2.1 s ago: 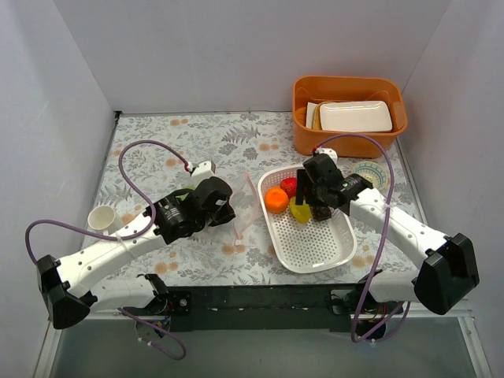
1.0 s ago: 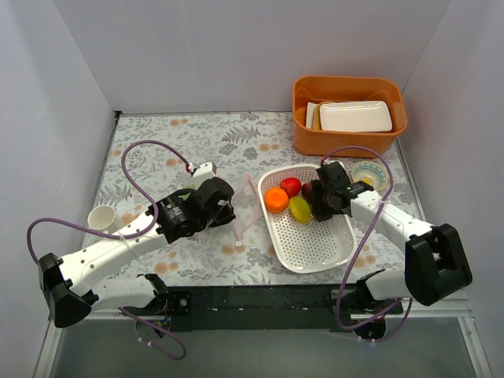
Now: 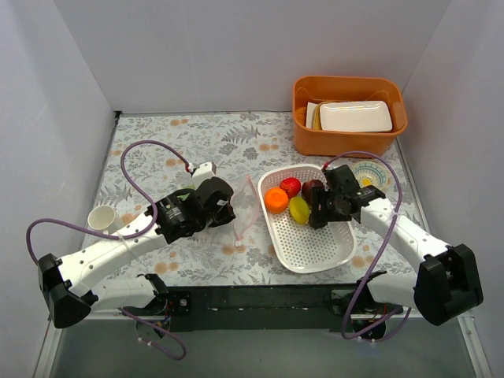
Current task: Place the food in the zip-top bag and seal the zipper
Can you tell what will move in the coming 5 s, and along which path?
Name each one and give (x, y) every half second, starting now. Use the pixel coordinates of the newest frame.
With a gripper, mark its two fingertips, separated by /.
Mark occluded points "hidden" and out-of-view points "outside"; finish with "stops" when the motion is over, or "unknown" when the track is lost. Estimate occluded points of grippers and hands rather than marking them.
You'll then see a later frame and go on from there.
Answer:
dark round passion fruit: (317, 220) (317, 220) (316, 219) (316, 217) (315, 216) (314, 216) (315, 214) (313, 209) (298, 205) (276, 205) (254, 210)
robot's right gripper: (312, 219)/(332, 218) (313, 222)/(330, 222) (307, 219)/(327, 218) (309, 220)/(324, 219) (308, 218)/(327, 217) (306, 213)/(325, 212) (309, 214)/(323, 214) (308, 209)/(323, 209) (291, 200)/(303, 201) (270, 206)/(280, 205) (247, 213)/(257, 211)

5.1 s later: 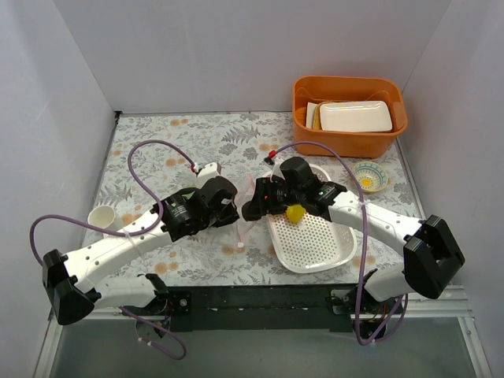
dark round passion fruit: (251, 211) (235, 211) stops
robot's right gripper: (246, 212)/(256, 211) (238, 209)/(255, 207) (254, 202)/(274, 199) (283, 200)/(306, 202) (280, 201)/(305, 201) (282, 203)/(306, 204) (291, 204)/(307, 206) (298, 207)/(305, 208) (297, 206)/(301, 207) (299, 206)/(300, 206) (295, 209)/(312, 211)

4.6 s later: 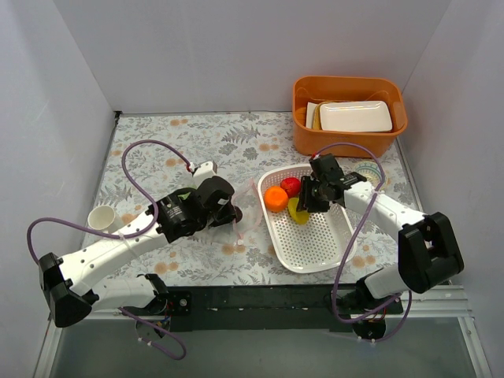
yellow starfruit: (298, 210) (299, 210) (299, 210) (298, 213) (296, 218) (297, 225) (298, 226) (298, 226) (299, 226) (300, 223) (289, 210)
robot's right gripper: (297, 209)/(307, 210) (293, 208)/(311, 209) (289, 208)/(308, 209) (290, 211)/(304, 211) (293, 218)/(304, 218) (292, 226)/(306, 225) (285, 223)/(308, 222) (284, 225)/(307, 224) (287, 226)/(304, 225) (289, 222)/(306, 221) (276, 204)/(291, 205)

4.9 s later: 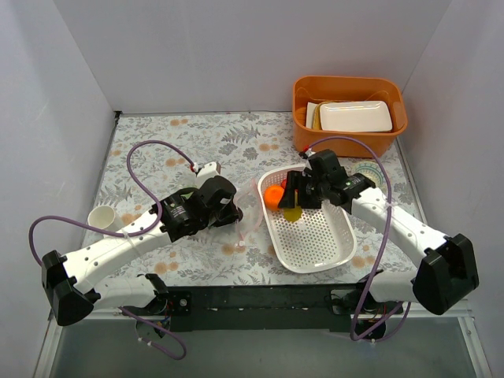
yellow starfruit: (292, 209) (271, 213) (254, 208) (248, 208) (246, 210) stops
dark red apple: hidden (313, 194) (313, 194) (313, 194) (313, 194) (313, 194) (313, 194) (313, 194) (313, 194) (313, 194) (317, 208)
robot's right gripper: (279, 206)/(294, 206) (258, 209)/(272, 209) (239, 204)/(253, 203) (228, 202)/(241, 201) (225, 203)/(244, 201) (247, 205)/(257, 203) (266, 199)/(283, 198) (295, 194)/(321, 197) (300, 191)/(324, 190) (302, 183)/(325, 181) (306, 196)/(319, 195)

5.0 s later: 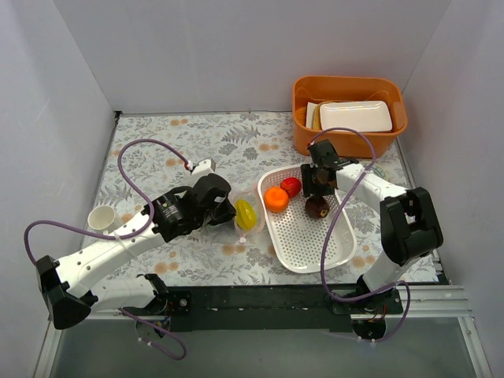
dark red apple: (317, 207) (317, 227) (320, 229) (317, 224) (317, 224) (317, 224) (317, 223) (317, 223) (316, 223) (307, 214) (292, 207)
robot's right gripper: (306, 195)/(319, 194) (303, 199)/(323, 198) (304, 206)/(328, 206) (306, 218)/(330, 224) (306, 214)/(329, 222) (306, 214)/(330, 221) (307, 216)/(330, 220) (307, 218)/(328, 221) (306, 218)/(326, 221) (299, 212)/(317, 215) (283, 198)/(299, 201)

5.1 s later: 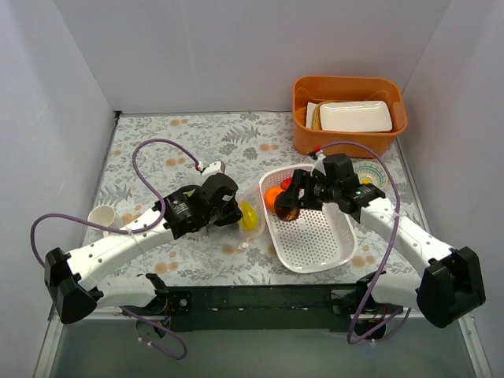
dark red apple: (287, 206) (258, 215) (246, 211) (239, 216) (224, 219) (203, 223) stops
orange: (276, 199) (276, 199) (276, 199) (276, 199) (276, 199) (276, 199) (276, 199) (276, 199) (276, 199) (275, 201) (282, 209)
robot's left gripper: (240, 214)/(241, 213) (240, 214)/(241, 213) (235, 211)/(237, 210) (232, 207)/(233, 207) (228, 205)/(230, 204) (227, 204)/(229, 204) (227, 204)/(229, 204) (229, 206)/(230, 205) stops
robot's right gripper: (277, 203)/(293, 205) (247, 212)/(262, 213) (234, 208)/(249, 209) (226, 214)/(240, 215) (227, 208)/(245, 207) (244, 196)/(267, 195) (271, 193)/(295, 195) (271, 196)/(293, 201) (271, 195)/(293, 200) (276, 199)/(287, 202) (285, 207)/(295, 209)

